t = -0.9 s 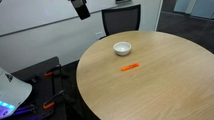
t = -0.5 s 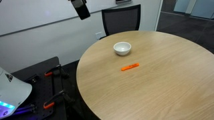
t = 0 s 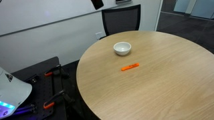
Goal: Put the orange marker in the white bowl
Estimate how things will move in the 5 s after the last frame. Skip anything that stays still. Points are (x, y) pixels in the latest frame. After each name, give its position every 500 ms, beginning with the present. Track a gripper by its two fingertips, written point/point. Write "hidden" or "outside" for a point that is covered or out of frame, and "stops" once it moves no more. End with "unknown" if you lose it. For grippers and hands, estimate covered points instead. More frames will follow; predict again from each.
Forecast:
orange marker: (130, 67) (130, 67) (130, 67) (130, 67) (130, 67) (130, 67) (130, 67) (130, 67) (130, 67) (130, 60) (130, 45)
gripper: (101, 7)/outside (119, 17)/(112, 11) (130, 37)/(122, 30) (129, 47)/(122, 40) (132, 56)/(124, 48) (133, 62)/(126, 55) (134, 67)/(127, 59) (134, 69)/(129, 63) (132, 68)/(131, 66) (133, 62)/(131, 61) (132, 46)/(131, 44)

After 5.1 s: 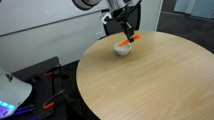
orange marker: (130, 41) (128, 35) (125, 33) (125, 35) (125, 38) (126, 41) (125, 44) (125, 47) stops
gripper: (132, 42)/(131, 41) (130, 35)/(129, 34) (127, 33)/(126, 32) (126, 35)/(125, 35) (127, 40)/(126, 39) (128, 42)/(127, 41) (126, 44)/(125, 43) (126, 46)/(124, 43) (129, 42)/(126, 38) (124, 38)/(122, 34) (116, 34)/(115, 30)

